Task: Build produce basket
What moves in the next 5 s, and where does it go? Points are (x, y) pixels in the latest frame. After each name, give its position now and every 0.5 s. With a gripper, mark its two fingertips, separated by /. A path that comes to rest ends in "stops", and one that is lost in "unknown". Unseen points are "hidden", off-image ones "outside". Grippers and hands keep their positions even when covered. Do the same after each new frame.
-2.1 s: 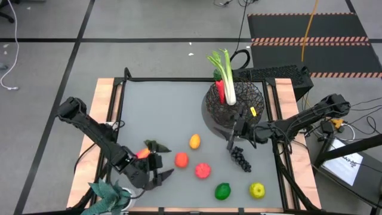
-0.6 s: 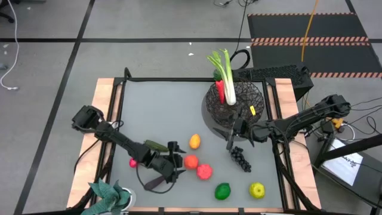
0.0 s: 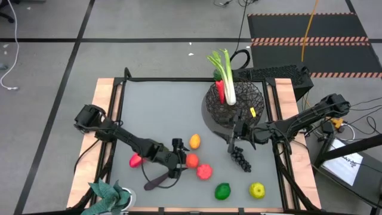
orange-red round fruit: (192, 161) (192, 161) (188, 156) (184, 149) (181, 155) (180, 156) (183, 155) (187, 153) (202, 130) (217, 106) (224, 101)
robot's left gripper: (189, 151)/(187, 168) (190, 154)/(188, 167) (186, 150)/(185, 163) (181, 139)/(180, 153) (179, 149)/(177, 163) (179, 150)/(177, 164) (179, 144)/(179, 161) (173, 136)/(172, 156) (173, 135)/(173, 154) (175, 139)/(175, 158) (176, 140)/(176, 158)
robot's right gripper: (213, 131)/(216, 122) (213, 131)/(216, 122) (213, 131)/(216, 122) (204, 151)/(205, 137) (186, 163)/(184, 149) (183, 164)/(180, 148) (182, 162)/(180, 148) (189, 161)/(188, 146) (206, 127)/(211, 114) (215, 106)/(223, 98) (216, 104)/(227, 96)

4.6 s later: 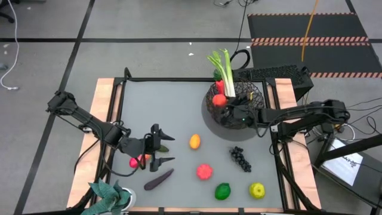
robot's left gripper: (175, 140)/(175, 158) (176, 140)/(176, 158) (176, 140)/(176, 158) (185, 141)/(186, 159) (191, 136)/(195, 150) (192, 134)/(199, 147) (194, 134)/(199, 144) (196, 132)/(199, 144) (193, 134)/(192, 146) (193, 130)/(195, 144) (193, 127)/(197, 141)
robot's right gripper: (216, 105)/(224, 97) (216, 103)/(227, 95) (216, 108)/(224, 97) (219, 120)/(225, 107) (219, 124)/(225, 109) (220, 123)/(225, 109) (220, 123)/(225, 109) (220, 123)/(225, 109) (216, 126)/(221, 112) (213, 127)/(218, 112) (213, 127)/(219, 112)

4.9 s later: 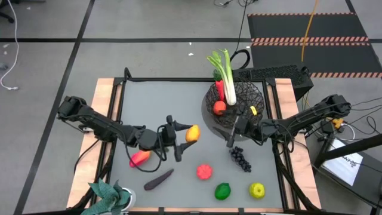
yellow-orange oval fruit: (193, 134) (193, 136) (193, 139) (194, 138) (196, 138) (196, 139) (197, 139) (202, 129) (214, 101) (233, 93) (240, 100)
robot's left gripper: (193, 127)/(197, 141) (194, 130)/(197, 145) (195, 132)/(195, 146) (195, 124)/(198, 139) (197, 131)/(199, 144) (198, 133)/(198, 146) (197, 133)/(197, 150) (183, 120)/(185, 138) (165, 115)/(170, 131) stops
robot's right gripper: (213, 126)/(219, 111) (212, 139)/(215, 122) (212, 138)/(213, 122) (209, 146)/(212, 130) (193, 148)/(196, 137) (192, 144)/(194, 136) (193, 145)/(195, 136) (193, 137)/(197, 127) (206, 104)/(214, 96) (231, 95)/(239, 90) (233, 94)/(243, 89)

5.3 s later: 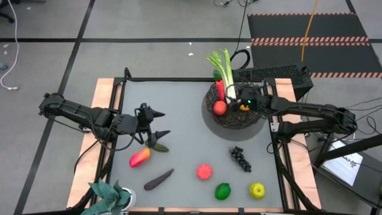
red and yellow mango: (140, 158) (140, 158) (140, 158) (140, 158) (140, 159) (147, 156) (158, 151) (169, 146) (181, 144) (192, 142) (198, 140)
robot's left gripper: (165, 115)/(170, 131) (161, 130)/(163, 147) (153, 143)/(156, 156) (141, 142)/(147, 155) (137, 145)/(145, 159) (139, 147)/(145, 159) (148, 153)/(150, 160) (173, 139)/(175, 149) (190, 137)/(193, 148) (197, 133)/(200, 144) (198, 135)/(200, 149)
robot's right gripper: (228, 97)/(238, 91) (222, 127)/(225, 117) (222, 132)/(224, 120) (221, 132)/(223, 120) (221, 134)/(223, 122) (221, 134)/(223, 122) (220, 133)/(223, 121) (207, 136)/(208, 123) (197, 149)/(196, 134) (197, 151)/(195, 134) (196, 148)/(195, 135)

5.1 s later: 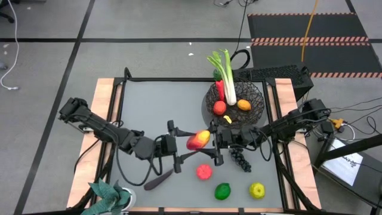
red and yellow mango: (198, 140) (204, 140) (208, 140) (208, 140) (208, 140) (208, 139) (208, 137) (207, 126) (206, 127) (206, 128) (208, 123)
robot's left gripper: (196, 135)/(199, 152) (182, 130)/(187, 149) (180, 135)/(183, 150) (178, 136)/(182, 151) stops
robot's right gripper: (196, 147)/(195, 134) (202, 148)/(201, 134) (205, 146)/(206, 132) (205, 145)/(206, 133) (205, 145)/(206, 132) (205, 144)/(206, 131) (205, 144)/(206, 130) (204, 134)/(205, 123) (204, 134)/(204, 124) (204, 136)/(204, 126) (203, 133)/(204, 122)

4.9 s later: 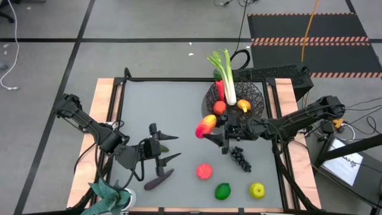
red and yellow mango: (206, 126) (218, 110) (228, 101) (231, 100) (232, 101) (235, 109) (240, 116) stops
robot's left gripper: (179, 138)/(182, 153) (177, 143)/(179, 158) (176, 143)/(179, 158) (177, 142)/(179, 157) (177, 142)/(179, 157) (177, 142)/(179, 157) (178, 143)/(180, 158) (191, 162)/(191, 181) (198, 165)/(199, 182) (201, 164)/(202, 180) (206, 168)/(206, 178)
robot's right gripper: (203, 134)/(204, 124) (214, 115)/(219, 107) (225, 103)/(233, 96) (228, 103)/(235, 96) (227, 103)/(236, 96) (223, 104)/(232, 96) (216, 128)/(220, 115) (218, 140)/(222, 127) stops

